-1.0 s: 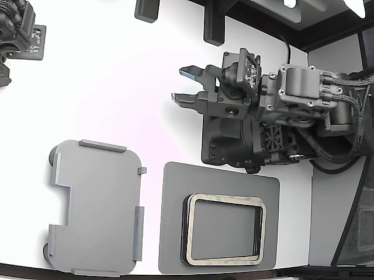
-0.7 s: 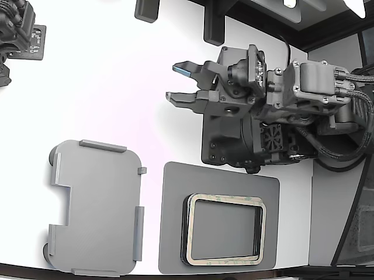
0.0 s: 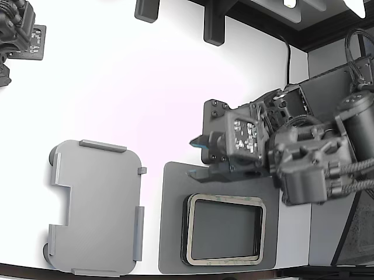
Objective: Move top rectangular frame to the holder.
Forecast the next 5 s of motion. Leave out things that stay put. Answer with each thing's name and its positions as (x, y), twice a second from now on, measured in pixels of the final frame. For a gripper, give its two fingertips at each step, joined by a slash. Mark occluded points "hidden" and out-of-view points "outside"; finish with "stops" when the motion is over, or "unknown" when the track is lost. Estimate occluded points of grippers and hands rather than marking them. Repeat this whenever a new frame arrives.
rectangular frame with beige tape: (226, 229) (226, 229) (226, 229) (226, 229) (226, 229) (226, 229) (226, 229) (226, 229) (226, 229) (227, 230) (224, 242)
right gripper: (190, 143)/(187, 173) (220, 196)/(216, 219) (229, 192)/(227, 214) (223, 188)/(221, 210) (221, 189)/(219, 210) (219, 191)/(217, 209) (218, 192)/(216, 209) (218, 194)/(216, 209) (217, 196)/(215, 207) (217, 198)/(216, 204) (215, 203)/(213, 209)

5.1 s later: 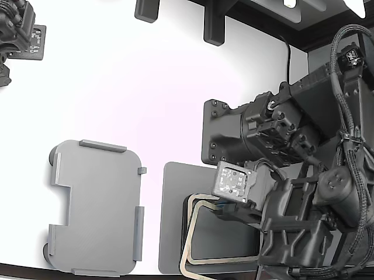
rectangular frame with beige tape: (224, 246) (167, 237) (122, 214) (106, 212) (103, 211) (101, 210) (101, 211) (101, 210) (100, 210) stops
right gripper: (215, 205)/(213, 211) (184, 192)/(183, 198) (151, 179)/(149, 184) (138, 181)/(137, 186) (135, 181)/(134, 186) (132, 181)/(131, 186) (132, 182)/(132, 187) (132, 182)/(131, 188) (140, 160)/(138, 171) (154, 124)/(149, 141) (167, 88)/(160, 112)

